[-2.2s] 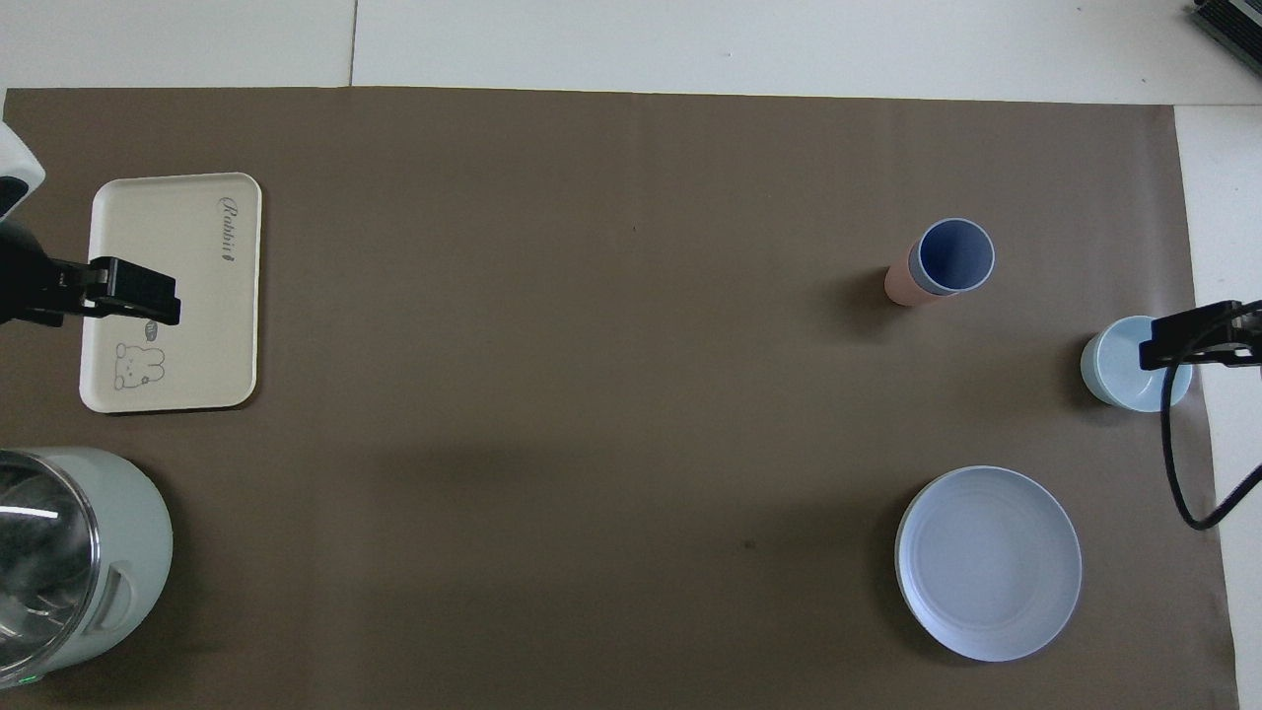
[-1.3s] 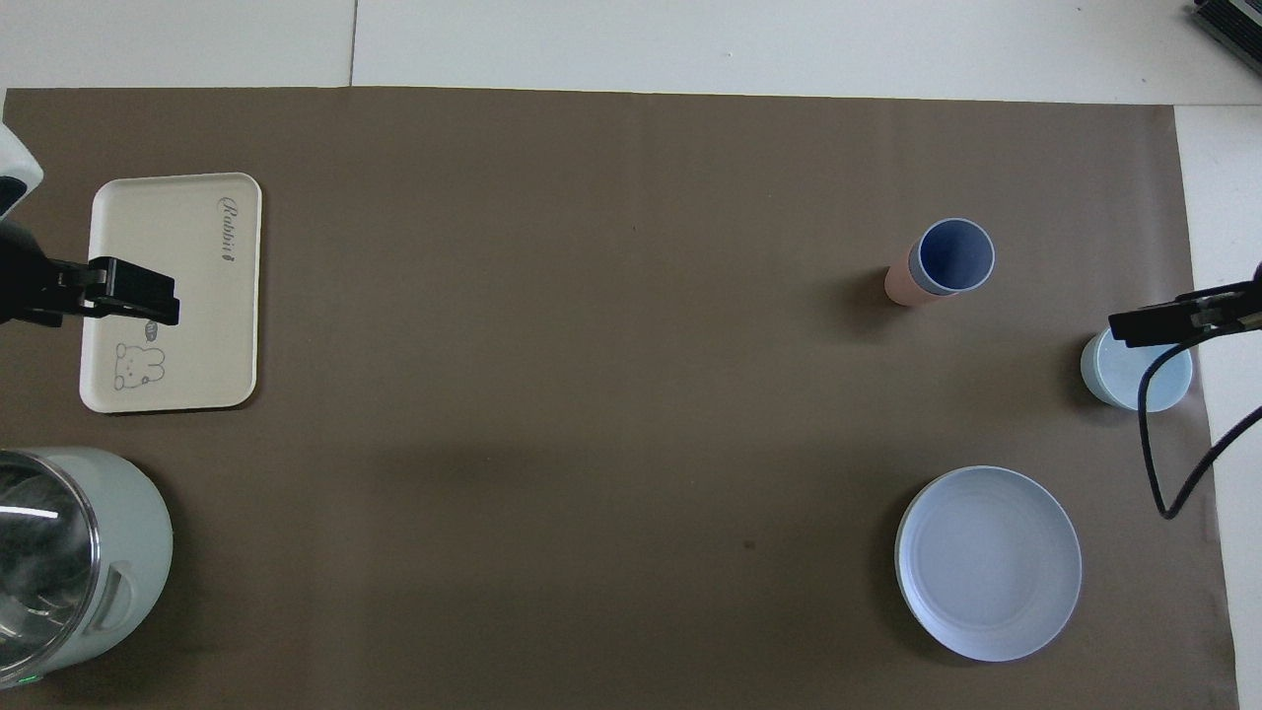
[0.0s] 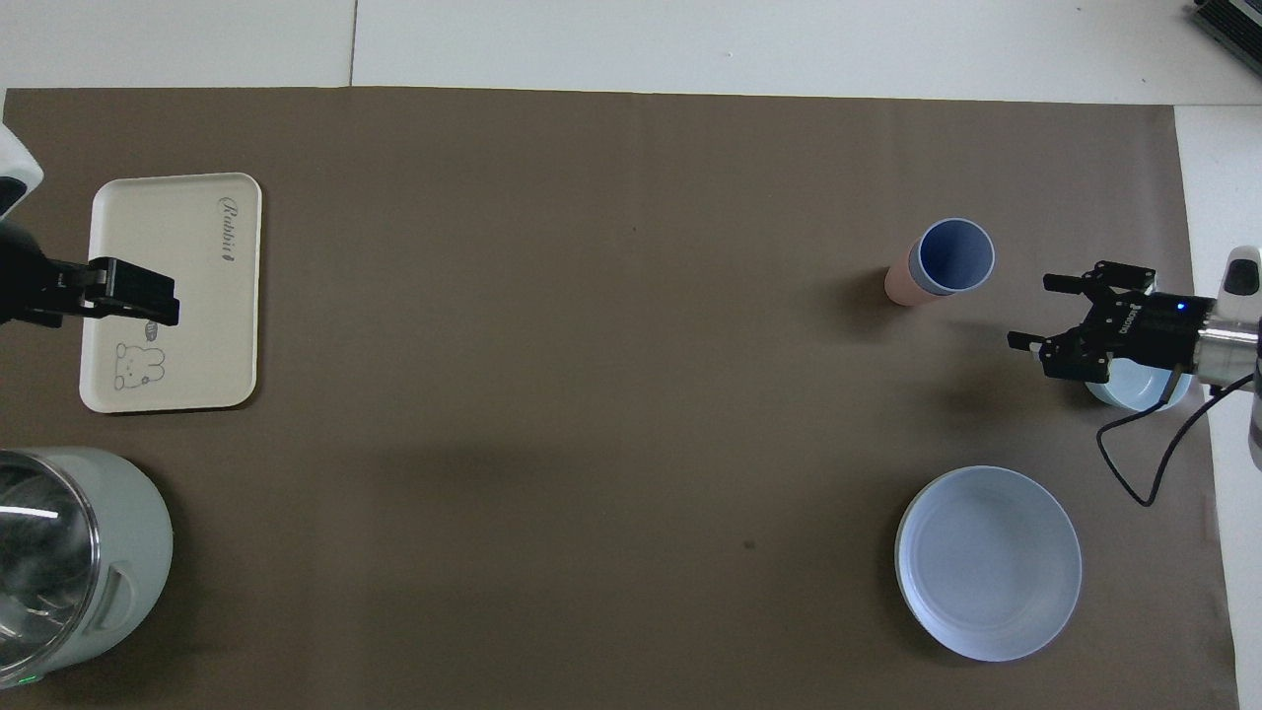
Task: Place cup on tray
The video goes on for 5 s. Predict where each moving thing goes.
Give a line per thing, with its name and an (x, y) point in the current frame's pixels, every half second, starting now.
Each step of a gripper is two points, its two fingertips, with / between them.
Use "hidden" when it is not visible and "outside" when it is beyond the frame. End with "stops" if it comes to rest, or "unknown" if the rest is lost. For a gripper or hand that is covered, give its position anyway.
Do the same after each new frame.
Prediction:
blue cup: (941, 262) (941, 262) (941, 262) (941, 262) (939, 261) (937, 258) (937, 258) (933, 254) (930, 235) (926, 206) (850, 211)
pink cup: (927, 270) (927, 270) (927, 270) (927, 270) (925, 269) (923, 268) (923, 268) (919, 264) (920, 245) (923, 223) (858, 236)
robot's left gripper: (168, 312)/(57, 315) (168, 312)/(57, 315) (171, 313)/(61, 316) (197, 290)/(95, 296) (220, 278)/(126, 289) (280, 278)/(189, 285) (305, 274)/(220, 283) (350, 241)/(271, 262) (363, 231)/(286, 257) (458, 198)/(388, 238) (631, 166)/(574, 211)
robot's right gripper: (1044, 282)/(1011, 336) (1001, 284)/(968, 336) (972, 268)/(938, 320) (963, 260)/(927, 310) (961, 253)/(924, 303) (948, 246)/(909, 295) (943, 243)/(904, 292) (935, 243)/(901, 283) (933, 232)/(896, 272) (956, 202)/(915, 246) (875, 217)/(826, 264)

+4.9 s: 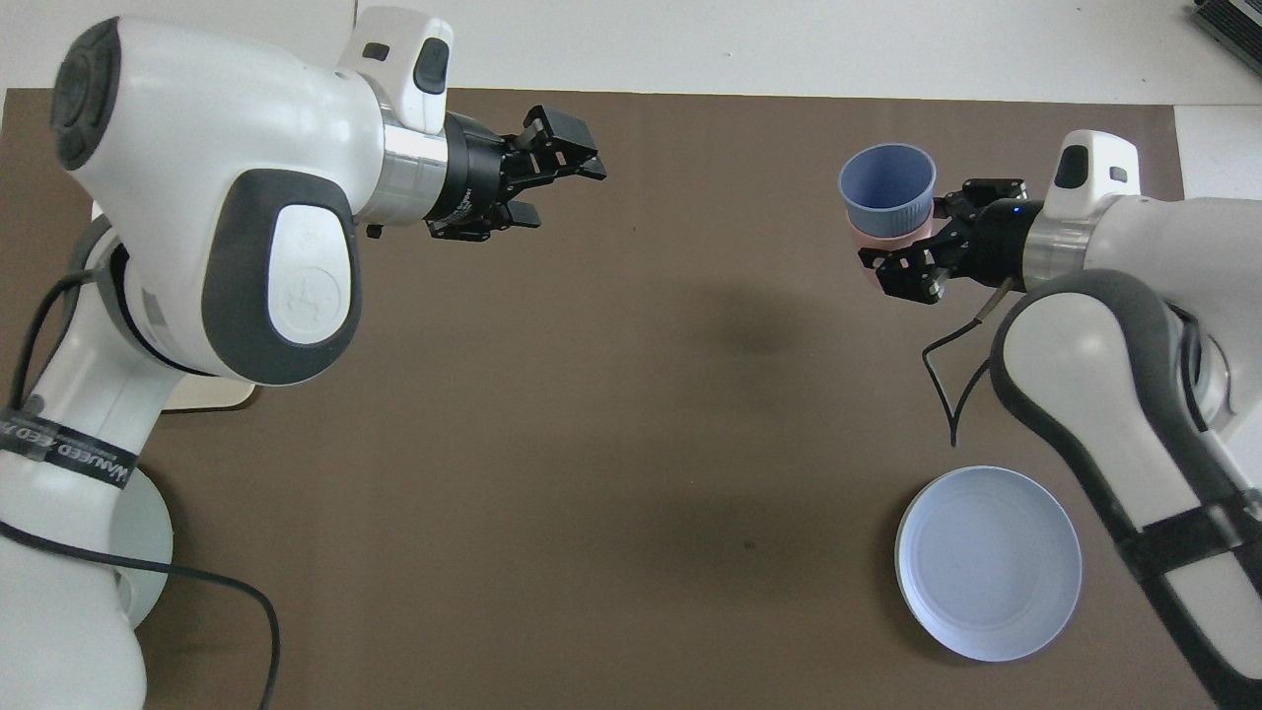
blue cup: (887, 197) (757, 245) (751, 254) (734, 243) (686, 212) (373, 144) (103, 185) (103, 248) (115, 264) stops
pink cup: (889, 223) (781, 271) (773, 282) (771, 284) (765, 288) (810, 256) (896, 205) (925, 212) (934, 237) (927, 247) (927, 256)
robot's left gripper: (589, 167)/(527, 214) (691, 185)/(640, 224) (724, 229)/(675, 261) (716, 265)/(709, 269) (647, 220)/(641, 224) (333, 152)/(327, 156) (51, 191)/(45, 193) (60, 253)/(54, 255) (74, 268)/(69, 270) (87, 267)/(77, 270) (102, 244)/(43, 263)
robot's right gripper: (914, 208)/(867, 254) (796, 251)/(747, 302) (793, 256)/(746, 309) (794, 258)/(746, 311) (791, 259)/(743, 313) (835, 229)/(783, 279) (920, 185)/(874, 227) (934, 198)/(894, 236) (944, 219)/(909, 258) (937, 231)/(903, 270) (940, 233)/(900, 280)

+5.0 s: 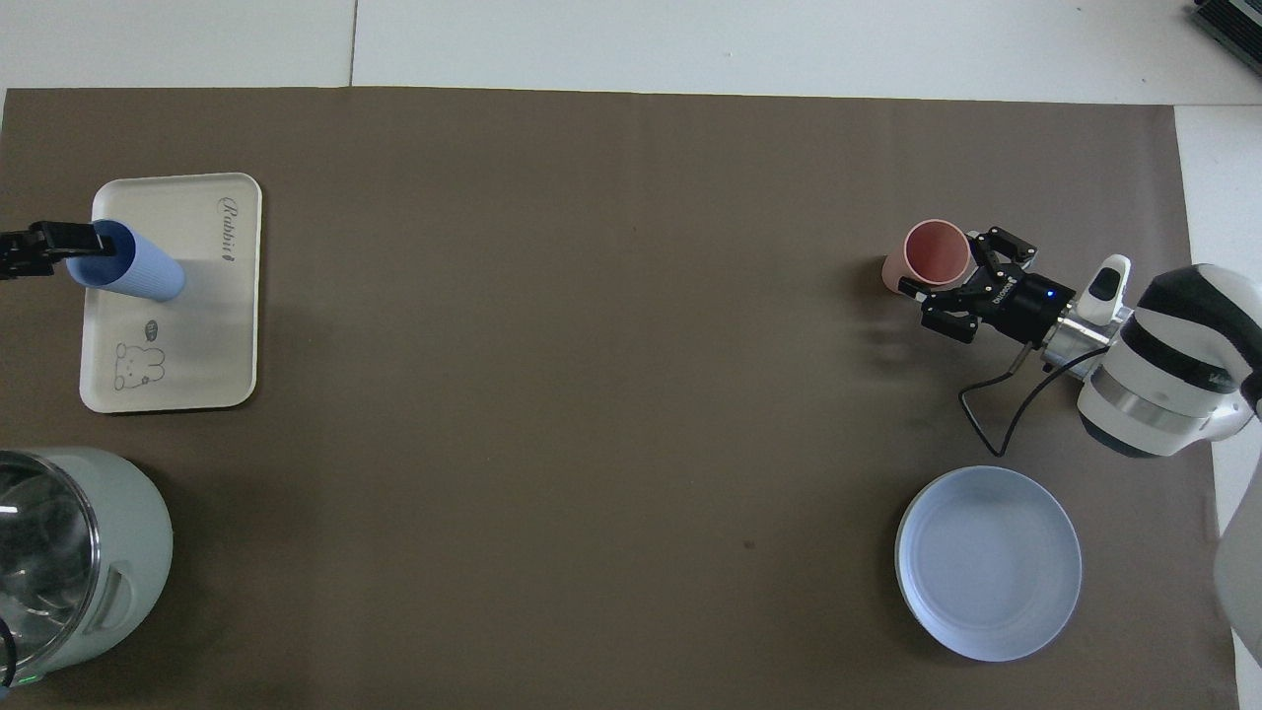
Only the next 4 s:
robot's left gripper: (102, 244)/(43, 263) (149, 233)/(72, 241) (140, 230)/(49, 233) (136, 263)/(38, 264) (106, 303)/outside (140, 321)/(25, 317) (144, 319)/(32, 316) (151, 334)/(40, 332) (159, 344)/(48, 341)
robot's right gripper: (940, 233)/(900, 280) (952, 223)/(910, 267) (973, 214)/(924, 257) (1051, 204)/(986, 248) (1148, 270)/(1058, 289) (1260, 354)/(1149, 345) (1254, 358)/(1143, 350) (1233, 357)/(1122, 352) (1233, 357)/(1122, 352)

